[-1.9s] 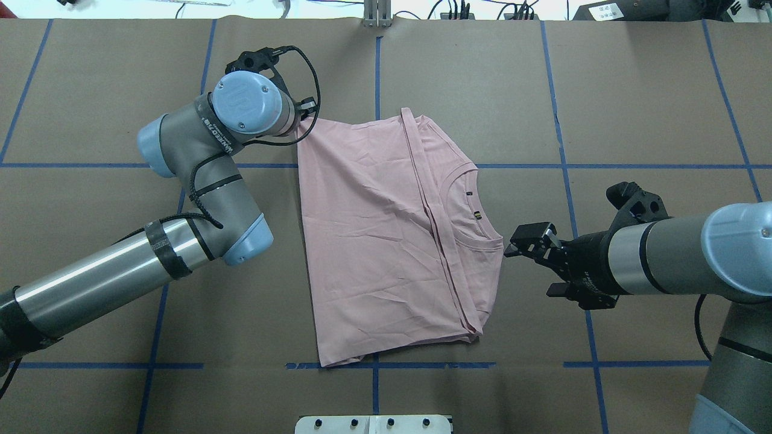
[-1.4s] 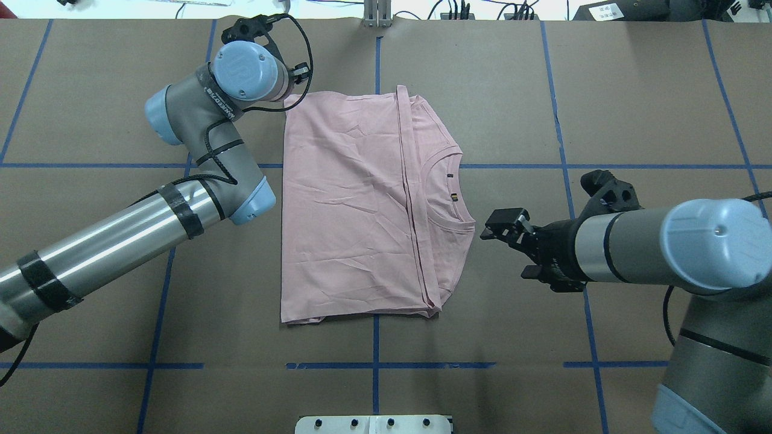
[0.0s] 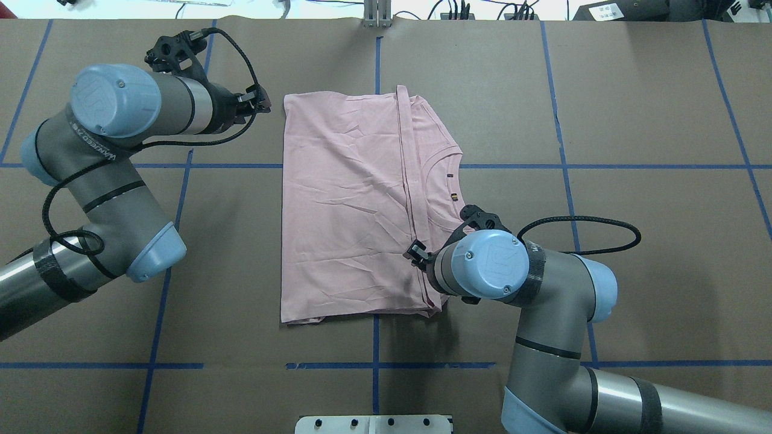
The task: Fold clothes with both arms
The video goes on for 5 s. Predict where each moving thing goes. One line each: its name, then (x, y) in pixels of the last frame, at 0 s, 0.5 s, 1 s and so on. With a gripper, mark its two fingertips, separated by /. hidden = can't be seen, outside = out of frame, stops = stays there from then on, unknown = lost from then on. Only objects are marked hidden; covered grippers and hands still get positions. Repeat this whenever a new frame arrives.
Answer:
pink shirt: (368, 207) (368, 207) (368, 207) (368, 207) (368, 209) (369, 211) (370, 213) (372, 215) (372, 215) (375, 219) (388, 236)
robot's left gripper: (246, 117)/(268, 107) (246, 119)/(270, 107) (247, 119)/(271, 107) (247, 119)/(271, 106) (266, 152)/(290, 137) (290, 277)/(314, 258) (282, 324)/(305, 306) (280, 333)/(302, 316) (283, 333)/(299, 321) (293, 328)/(293, 328) (296, 332)/(297, 331)
robot's right gripper: (416, 262)/(448, 286) (419, 276)/(449, 298) (422, 281)/(449, 300) (433, 288)/(435, 290) (432, 286)/(433, 287) (437, 295)/(437, 296) (438, 297)/(438, 298) (437, 297)/(438, 298) (437, 297)/(438, 298) (438, 297)/(439, 298) (451, 312)/(452, 313)

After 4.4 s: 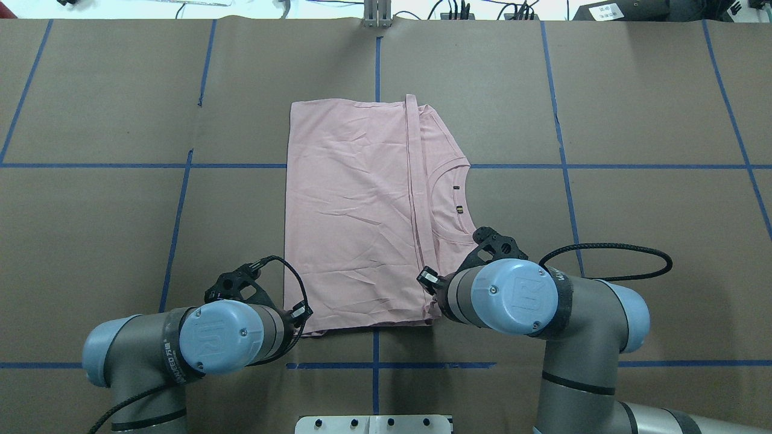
pink shirt: (372, 215) (385, 232) (389, 229) (394, 206) (391, 195) (389, 190) stops
robot's left gripper: (292, 328)/(293, 328) (296, 329)/(297, 328) (301, 318)/(302, 318) (304, 209)/(304, 209) (314, 159)/(314, 159) (302, 145)/(303, 144) (283, 124)/(296, 119) (245, 117)/(259, 114) (120, 96)/(135, 98) outside outside
robot's right gripper: (438, 297)/(439, 298) (444, 304)/(445, 305) (457, 286)/(458, 287) (447, 183)/(448, 184) (437, 147)/(438, 148) (436, 137)/(438, 138) (447, 87)/(468, 104) (490, 80)/(526, 99) (617, 74)/(658, 78) (757, 77)/outside outside

